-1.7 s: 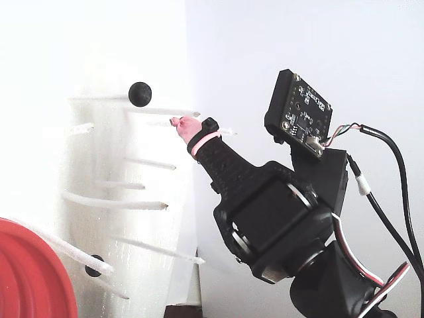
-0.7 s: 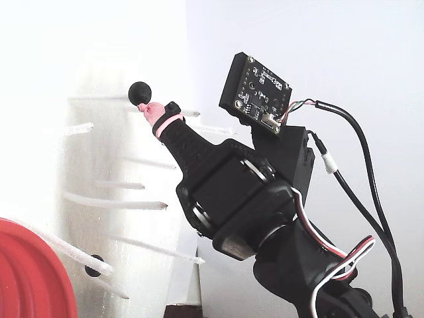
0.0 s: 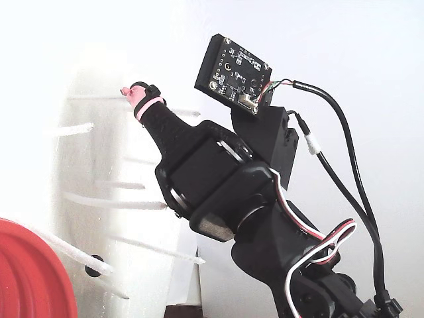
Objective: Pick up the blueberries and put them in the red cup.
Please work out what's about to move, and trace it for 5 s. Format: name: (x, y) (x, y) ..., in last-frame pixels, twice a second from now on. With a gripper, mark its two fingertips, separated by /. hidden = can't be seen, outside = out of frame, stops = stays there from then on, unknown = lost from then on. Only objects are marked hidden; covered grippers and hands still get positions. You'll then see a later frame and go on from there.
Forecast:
dark blueberry: (140, 94) (140, 94) (140, 94) (140, 94) (140, 93) (140, 92) (135, 96) (131, 99) (130, 103) (126, 115) (121, 133)
pink-tipped black gripper: (127, 91)/(142, 103) (122, 87)/(139, 99) (118, 83)/(136, 95) (114, 80)/(133, 92) (114, 80)/(134, 91) (113, 81)/(134, 91) (106, 87)/(131, 95) (100, 90)/(129, 98) (97, 94)/(128, 102) (91, 108)/(125, 114) (82, 127)/(121, 131)

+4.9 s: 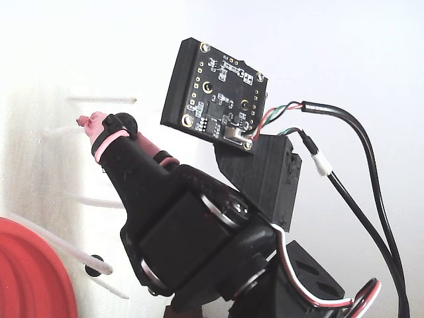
dark blueberry: (123, 128) (116, 155) (109, 182) (106, 214) (96, 265) (96, 309) hidden hidden hidden hidden hidden
pink-tipped black gripper: (84, 121)/(122, 126) (74, 151)/(116, 153) (64, 180)/(109, 181) (57, 217)/(107, 213) (46, 271)/(99, 260) outside outside outside outside outside outside

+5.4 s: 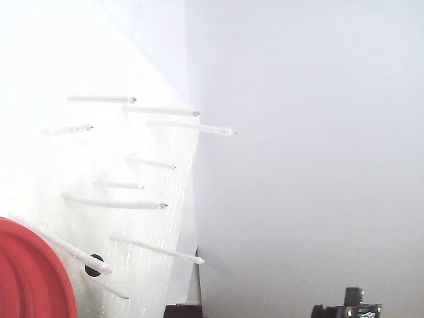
white pipe cleaner stem: (115, 203) (115, 203) (115, 203) (115, 203) (115, 203) (115, 203) (115, 203) (114, 204) (113, 208) (112, 212) (112, 213)
pink-tipped black gripper: outside outside (157, 317)/(185, 317) (145, 315)/(173, 315) (124, 309)/(153, 310) (107, 294)/(136, 294) (94, 271)/(123, 272) (84, 265)/(112, 265) (76, 261)/(103, 261) (71, 253)/(97, 257) (68, 253)/(95, 256)

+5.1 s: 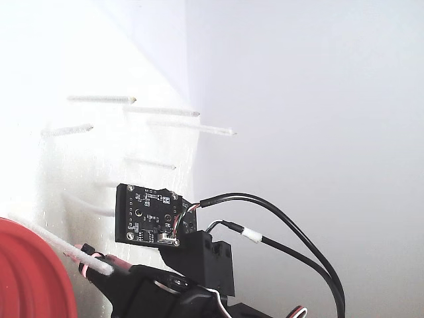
dark blueberry: hidden hidden hidden hidden hidden hidden hidden (122, 285) (125, 290) (118, 307) (110, 317)
white pipe cleaner stem: (112, 213) (110, 219) (109, 223) (106, 229) (107, 226) (109, 221) (112, 215) (114, 210) stops
pink-tipped black gripper: (68, 253)/(95, 256) (71, 260)/(97, 262) (72, 260)/(97, 262) (72, 261)/(96, 263) (74, 263)/(97, 264) (79, 267)/(103, 268) (86, 273)/(110, 273) (92, 279)/(118, 279) (96, 288)/(125, 286) (86, 305)/(119, 302) (78, 317)/(112, 316)

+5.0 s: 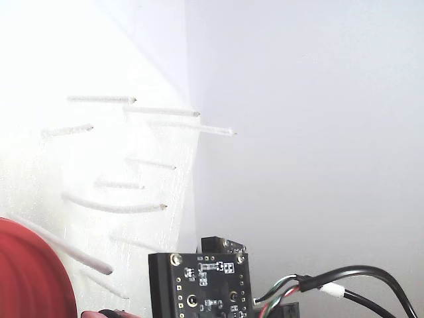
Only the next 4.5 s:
pink-tipped black gripper: (78, 317)/(112, 316) outside (111, 317)/(127, 317) (136, 316)/(158, 316) (173, 303)/(198, 308) (237, 282)/(245, 297) (281, 275)/(273, 295) (306, 285)/(291, 306) (341, 301)/(323, 315) (362, 311)/(344, 317)

